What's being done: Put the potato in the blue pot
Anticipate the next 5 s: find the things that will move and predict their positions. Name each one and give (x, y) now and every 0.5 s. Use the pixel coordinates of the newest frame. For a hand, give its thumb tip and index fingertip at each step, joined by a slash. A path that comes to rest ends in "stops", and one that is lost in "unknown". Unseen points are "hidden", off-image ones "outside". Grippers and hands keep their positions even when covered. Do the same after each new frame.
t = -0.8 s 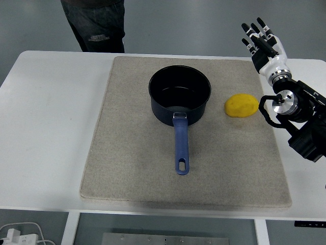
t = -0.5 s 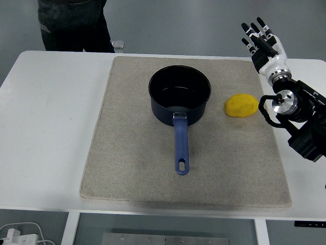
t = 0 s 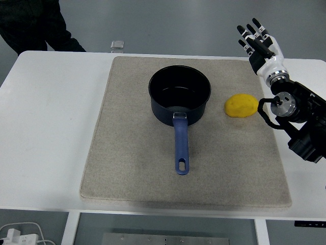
yellow potato: (241, 106) (241, 106) (241, 106) (241, 106) (241, 106) (241, 106) (241, 106) (242, 106) (244, 94) (240, 69) (215, 50)
five-fingered robot hand: (248, 39)/(254, 19) (232, 64)/(241, 36) (234, 88)/(235, 54) (234, 109)/(229, 71) (233, 116)/(225, 80) (238, 120)/(229, 85) (240, 119)/(232, 84) (241, 117)/(233, 92) (242, 105)/(236, 81) (238, 81)/(233, 55) (214, 62)/(208, 35)

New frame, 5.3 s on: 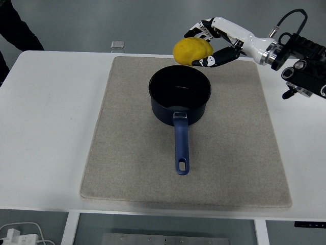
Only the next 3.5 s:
yellow potato: (193, 52) (174, 61) (170, 75) (170, 78) (172, 99) (175, 96) (175, 93) (175, 93)
five-fingered robot hand: (192, 63)/(184, 36) (173, 72)/(166, 46) (169, 86)/(161, 61) (169, 89)/(162, 65) (171, 80)/(167, 44) (194, 48)/(202, 17) (236, 24)/(242, 5) (251, 20)/(255, 6)

